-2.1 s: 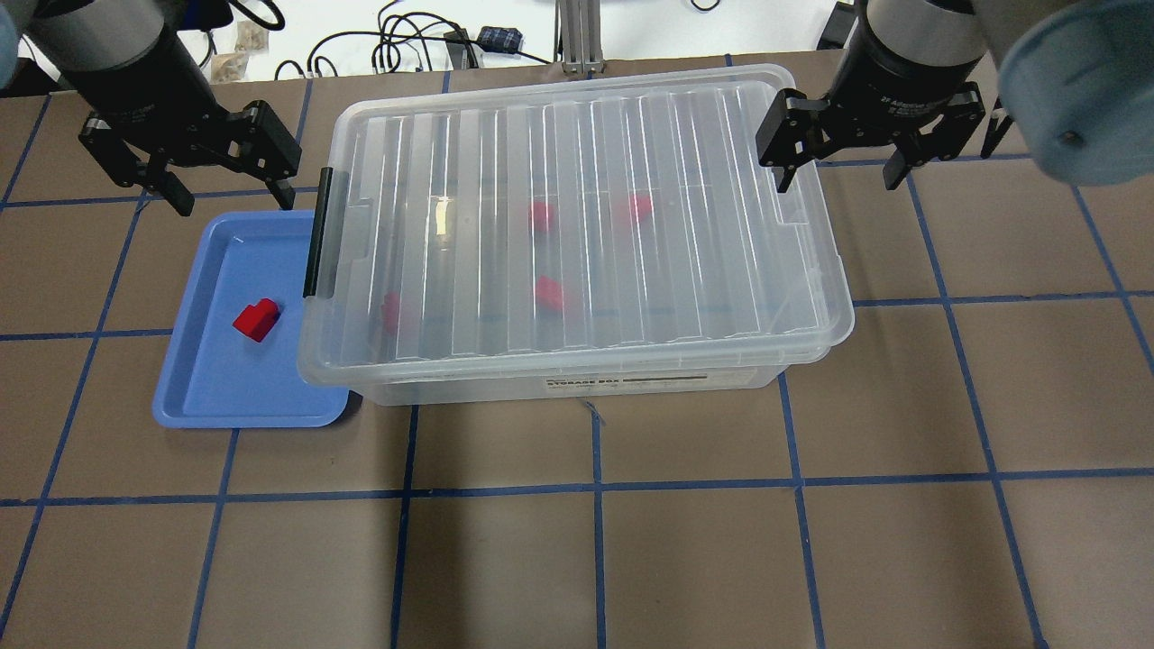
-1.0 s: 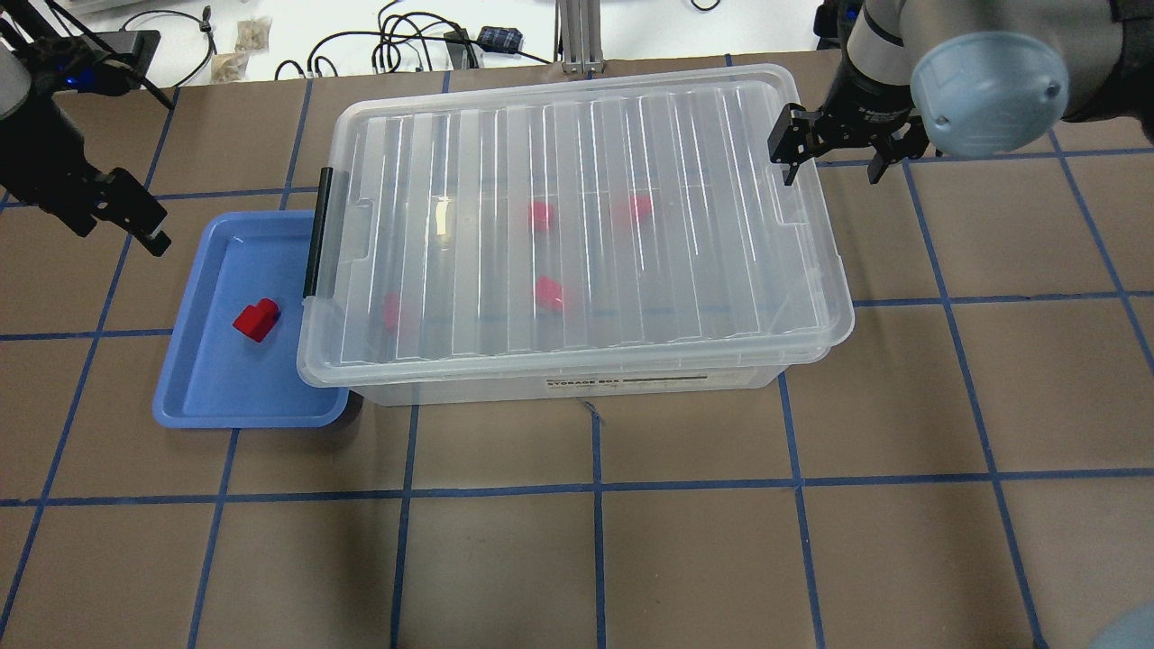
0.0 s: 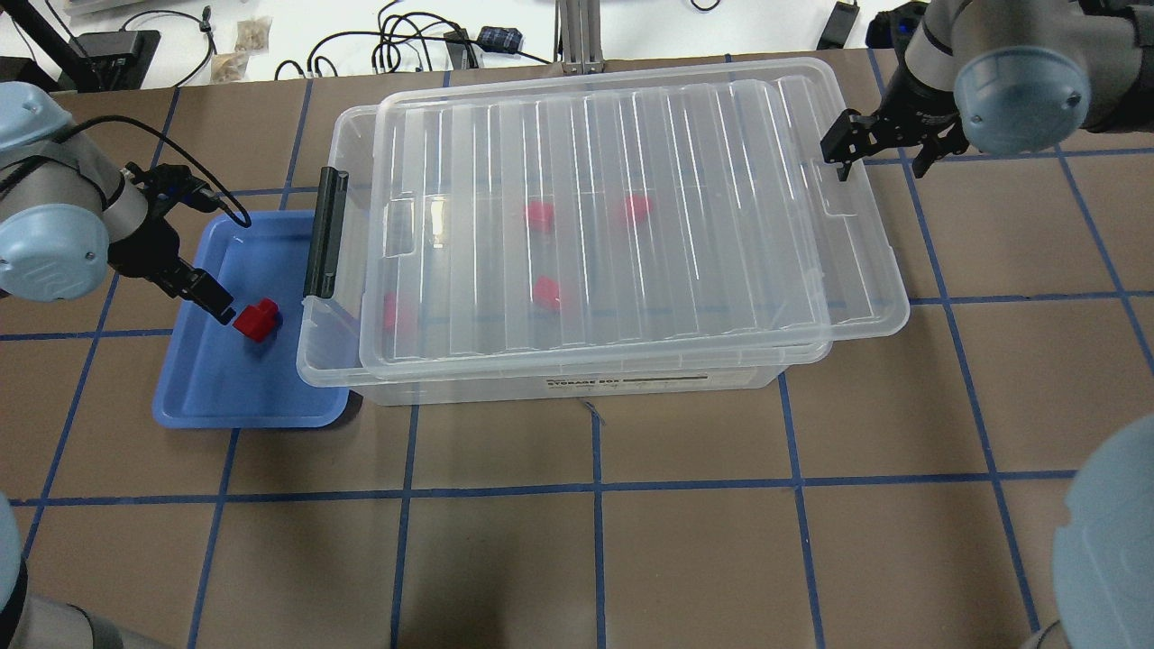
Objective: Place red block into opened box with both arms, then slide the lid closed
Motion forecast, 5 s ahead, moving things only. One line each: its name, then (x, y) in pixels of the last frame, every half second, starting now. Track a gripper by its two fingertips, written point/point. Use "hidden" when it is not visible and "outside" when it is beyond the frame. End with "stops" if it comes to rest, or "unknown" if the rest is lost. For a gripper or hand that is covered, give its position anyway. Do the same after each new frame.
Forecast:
red block: (256, 319) (254, 318) (252, 317) (237, 298) (203, 246) (240, 211) (337, 195) (394, 222) (421, 271) (434, 303) (439, 314)
clear ribbed plastic lid: (620, 215) (678, 212) (733, 209) (761, 209) (781, 209) stops
robot's left gripper: (179, 292)/(227, 316) (206, 301)/(250, 323) (226, 313)/(260, 330) (233, 309)/(246, 316) (202, 260)/(217, 266) (203, 196)/(223, 200) (326, 198)/(348, 196) (403, 245)/(423, 243) (423, 291)/(442, 289) (432, 311)/(450, 310) (437, 322)/(455, 321)
robot's right gripper: (840, 176)/(912, 172) (899, 171)/(971, 165) (957, 171)/(1031, 165) (997, 173)/(1072, 167) (1015, 172)/(1091, 166) (1020, 141)/(1102, 132) (990, 105)/(1086, 101) (849, 111)/(951, 113) (785, 134)/(886, 140) stops

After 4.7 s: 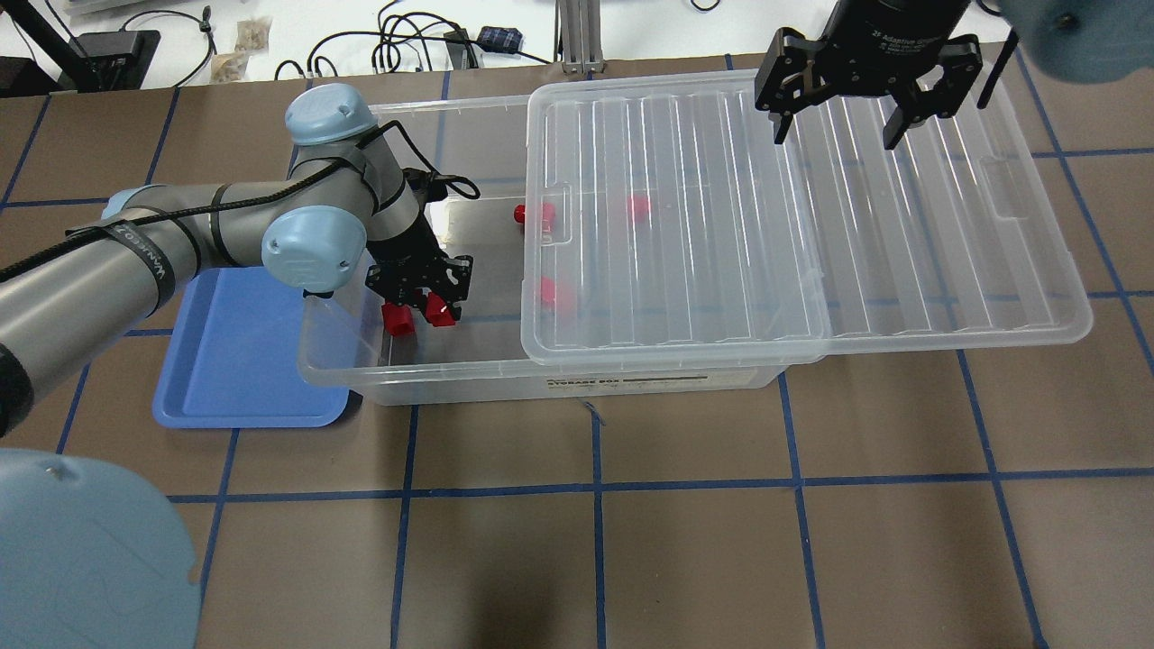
clear ribbed plastic lid: (786, 209) (786, 209) (786, 209) (786, 209) (786, 209) (786, 209) (786, 209) (786, 209) (777, 209) (736, 211) (682, 214)
robot's left gripper: (436, 317)/(454, 315) (437, 326)/(455, 324) (417, 322)/(469, 317) (393, 268)/(457, 262) (306, 195)/(384, 192) (261, 196)/(348, 193) (258, 202)/(347, 196) (259, 207)/(347, 201) (257, 212)/(345, 207) stops
robot's right gripper: (782, 136)/(882, 142) (781, 129)/(881, 135) (781, 125)/(881, 132) (781, 125)/(881, 131) (782, 119)/(881, 124) (835, 109)/(934, 109) (1037, 115)/(1134, 107) (1100, 157)/outside (1055, 179)/(1131, 177) (990, 172)/(1064, 170) (927, 166)/(1000, 164)

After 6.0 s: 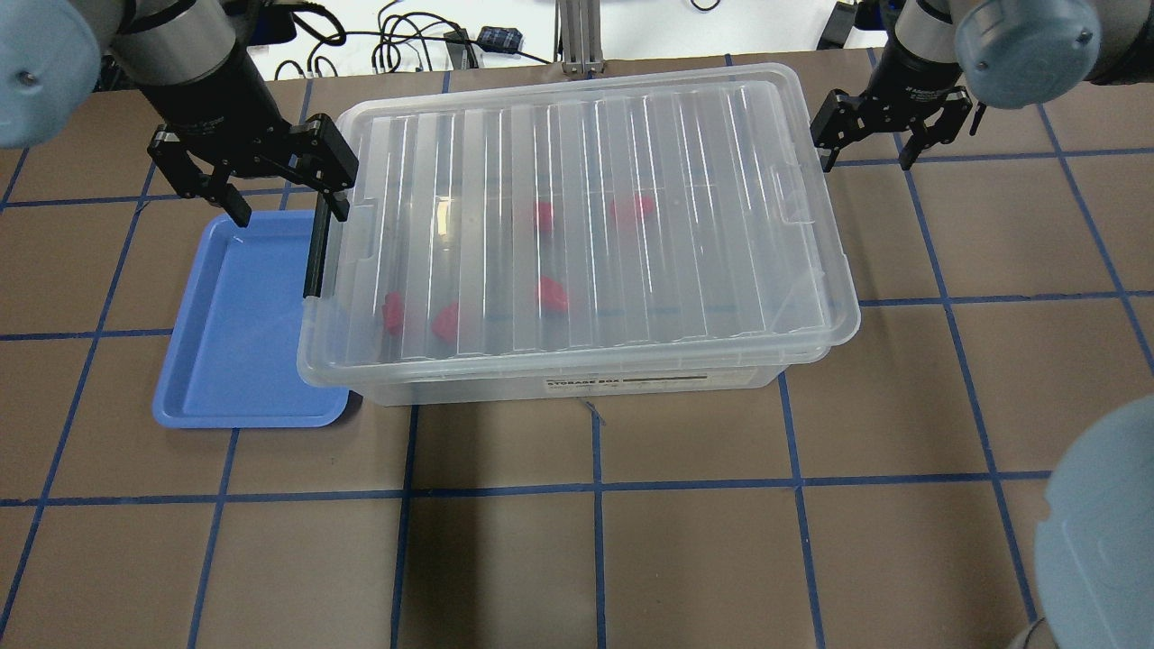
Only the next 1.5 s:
robot's right gripper: (828, 166)/(901, 164) (835, 133)/(911, 131) (822, 115)/(913, 115) (789, 170)/(886, 172)

